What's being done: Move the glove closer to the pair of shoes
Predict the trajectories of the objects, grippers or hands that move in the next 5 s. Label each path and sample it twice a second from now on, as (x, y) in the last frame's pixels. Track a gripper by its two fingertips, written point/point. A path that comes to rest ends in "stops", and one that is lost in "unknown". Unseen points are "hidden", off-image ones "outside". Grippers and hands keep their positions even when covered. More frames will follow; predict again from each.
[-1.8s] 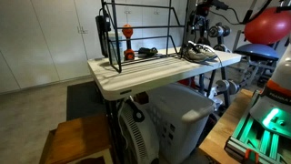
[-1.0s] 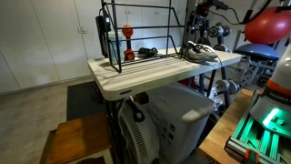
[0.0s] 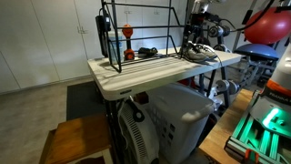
gripper: (192, 44)/(185, 44) (178, 43)/(170, 42) (173, 41)/(164, 41) (172, 40)/(164, 40) (169, 38)/(160, 40) (169, 45)/(161, 49) (167, 46)/(160, 50) (164, 48)/(157, 52) (162, 47)/(155, 51) (161, 46)/(154, 49) (161, 48)/(153, 51)

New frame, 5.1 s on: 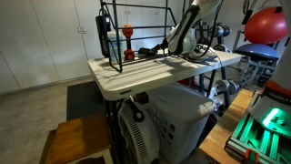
black glove: (147, 52) (147, 52) (147, 52) (147, 52) (146, 52) (145, 52) (145, 52) (145, 52) (147, 53) (148, 50) (152, 46)
gripper: (161, 50)/(153, 52) (159, 52)/(151, 54) (157, 52)/(150, 53) (157, 51)/(151, 52) (157, 51)/(151, 52) (154, 51)/(150, 52) (152, 51)/(152, 52) (152, 50)/(152, 50) (156, 50)/(155, 50) (155, 47)/(155, 47) (159, 42)/(159, 42)

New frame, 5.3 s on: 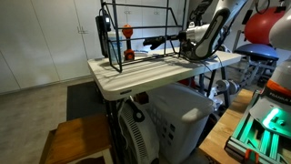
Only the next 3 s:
black glove: (154, 42) (158, 45) (161, 48) (165, 56) (166, 60) (167, 62) (168, 64)
gripper: (163, 40)/(162, 40) (167, 40)/(167, 40) (172, 41)/(172, 41) (177, 46)/(177, 46) (176, 52)/(176, 52) (177, 52)/(176, 51) (174, 46)/(169, 47)

